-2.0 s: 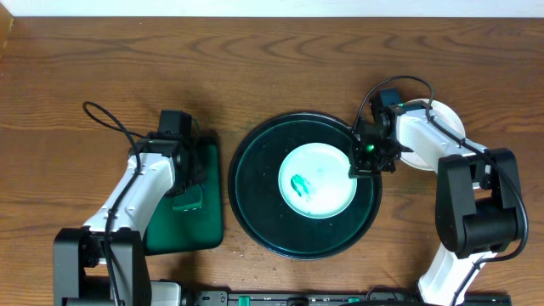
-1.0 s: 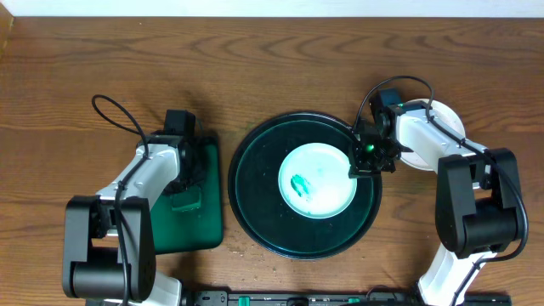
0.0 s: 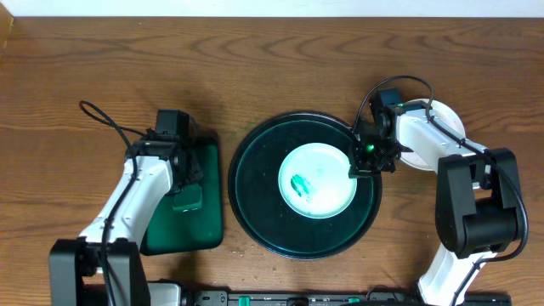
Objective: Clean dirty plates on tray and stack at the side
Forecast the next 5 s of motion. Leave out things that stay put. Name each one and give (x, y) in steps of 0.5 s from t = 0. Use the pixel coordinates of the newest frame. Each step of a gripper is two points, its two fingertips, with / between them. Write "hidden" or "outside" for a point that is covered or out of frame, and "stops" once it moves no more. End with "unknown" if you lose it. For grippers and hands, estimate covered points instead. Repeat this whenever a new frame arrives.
green sponge: (185, 187) (185, 187) (184, 188) (184, 188) (187, 184) (169, 149) (158, 125) (155, 123) (156, 124) (161, 130) (165, 135)
robot's left gripper: (173, 181)/(186, 176) (175, 183)/(188, 178) (178, 185)/(187, 182) (182, 185)/(184, 184) (184, 178)/(186, 177) (161, 156)/(163, 155) (155, 138)/(157, 137) (156, 137)/(158, 136) stops

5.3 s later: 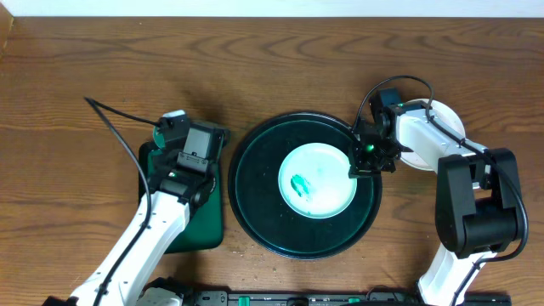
green sponge: (168, 139) (172, 153) (172, 153) (183, 171) (201, 191) (218, 174) (260, 181) (300, 179) (316, 184) (314, 180) (293, 166)
robot's left gripper: (169, 151)/(171, 151) (173, 163)/(174, 163) (173, 163)/(174, 163) (179, 172)/(181, 172) (194, 192)/(195, 192) (214, 163)/(216, 163) (269, 167)/(271, 167) (306, 173)/(307, 173) (331, 185)/(332, 186) (317, 179)/(318, 179) (279, 166)/(281, 167)

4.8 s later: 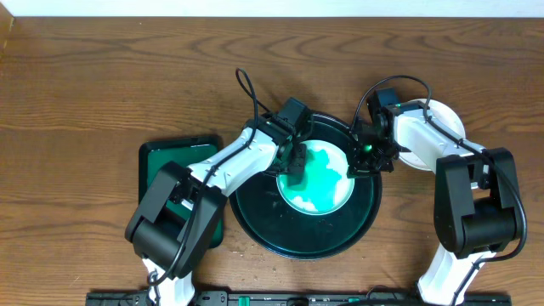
green sponge: (294, 166) (292, 167) (314, 177) (320, 177) (316, 174) (304, 169) (292, 165) (303, 163) (314, 162) (288, 149) (229, 152)
robot's left gripper: (287, 167)/(289, 167) (282, 166)/(283, 167) (309, 183)/(310, 184) (320, 180)/(321, 181) (322, 157)/(323, 157) (284, 154)/(286, 154) (292, 164)/(294, 164) (329, 173)/(330, 174) (312, 155)/(313, 155) (282, 145)/(283, 145) (219, 145)/(220, 144)

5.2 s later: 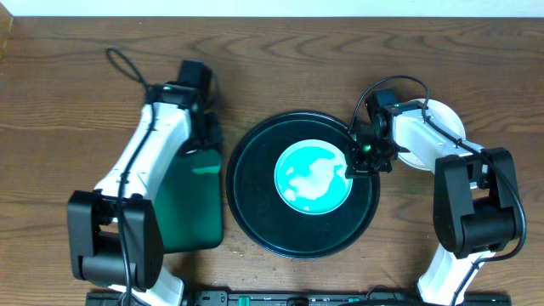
green sponge: (205, 153) (183, 177) stops
white plate with green smear: (314, 177) (314, 177) (313, 177) (313, 176) (311, 169) (317, 160) (331, 145) (333, 139) (325, 135) (315, 133) (323, 130)
robot's left gripper: (198, 148)/(199, 147) (173, 172)/(180, 168) (164, 176)/(188, 163) (157, 166)/(186, 148) stops
robot's right gripper: (348, 176)/(348, 176) (348, 176)/(348, 176) (348, 175)/(348, 175) (346, 163)/(346, 163) (337, 146)/(337, 146) (328, 136)/(328, 136) (330, 126)/(330, 126) (323, 122)/(323, 122) (322, 121)/(322, 121) (311, 118)/(311, 118) (311, 125)/(311, 125)

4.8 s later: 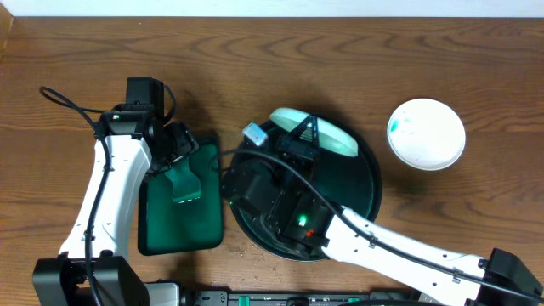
white plate with green smear: (314, 133) (337, 127) (359, 121) (409, 122) (439, 143) (435, 139) (426, 133) stops
robot's left gripper: (157, 166)/(187, 148) (157, 167)/(187, 148) (157, 167)/(187, 148) (157, 166)/(188, 148) (157, 167)/(187, 148) (157, 167)/(188, 148) (158, 167)/(188, 149) (132, 142)/(170, 127) (78, 202)/(133, 194) (80, 232)/(139, 229) (85, 236)/(142, 233)
robot's right gripper: (314, 118)/(314, 118) (310, 143)/(310, 143) (362, 125)/(362, 125) (454, 141)/(454, 141) (476, 173)/(476, 173) (463, 151)/(472, 163) (437, 135)/(460, 149) (409, 98)/(462, 95) (434, 115)/(503, 102) (436, 128)/(505, 114) (425, 175)/(483, 157)

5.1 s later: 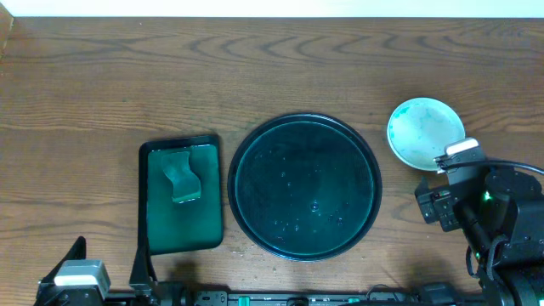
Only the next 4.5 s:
robot's left gripper: (86, 237)/(143, 234) (86, 237)/(143, 234) (86, 237)/(143, 234) (97, 230)/(152, 230) (126, 188)/(177, 196) (160, 159)/(204, 174) (172, 159)/(214, 175) (176, 164)/(213, 173) (174, 172)/(210, 177) (173, 172)/(209, 177)

